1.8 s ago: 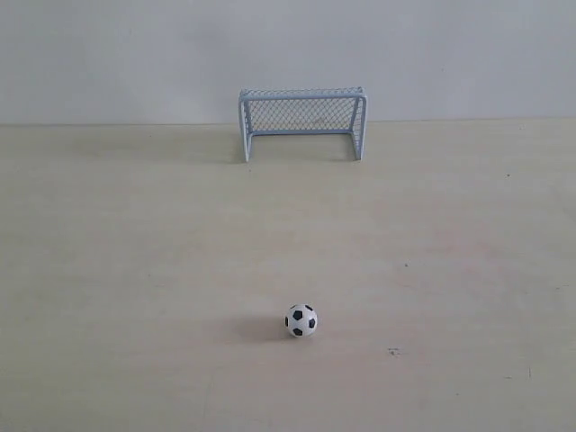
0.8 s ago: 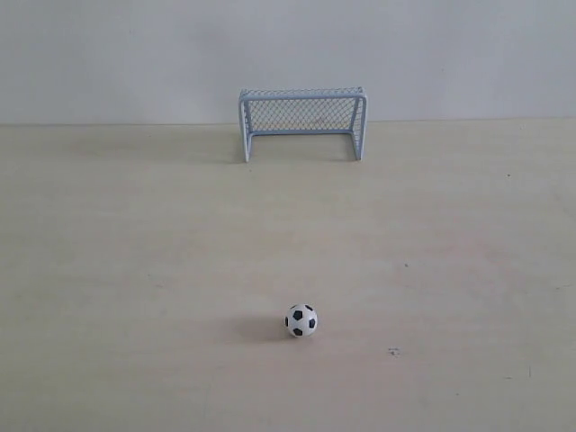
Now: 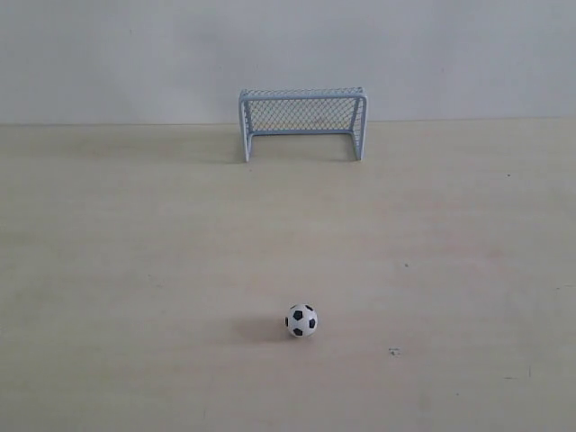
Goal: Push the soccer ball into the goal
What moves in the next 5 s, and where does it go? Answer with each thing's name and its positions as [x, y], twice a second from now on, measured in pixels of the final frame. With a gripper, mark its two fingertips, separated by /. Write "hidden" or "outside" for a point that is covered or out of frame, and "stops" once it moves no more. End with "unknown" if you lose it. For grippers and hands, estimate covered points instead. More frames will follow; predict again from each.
black and white soccer ball: [301, 320] [301, 320] [301, 320] [301, 320] [301, 320] hidden hidden hidden hidden hidden [265, 234]
black robot gripper: outside outside outside [423, 243]/[425, 235] [348, 362]/[351, 358] [325, 417]/[327, 416] [316, 428]/[318, 426] [316, 427]/[317, 424] [323, 351]/[325, 349] [326, 332]/[329, 326] [351, 422]/[353, 418]

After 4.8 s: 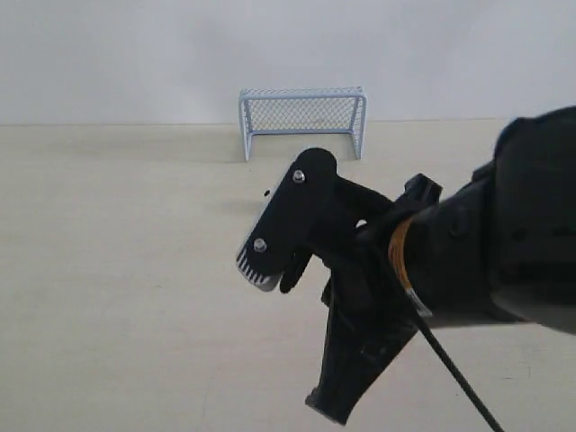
black and white soccer ball: [275, 197] [253, 276] hidden hidden hidden hidden hidden hidden hidden hidden hidden
black robot gripper: [326, 415]/[328, 408] [379, 430]/[382, 430] [374, 430]/[377, 430] [430, 225]/[433, 217] outside outside outside outside outside outside outside

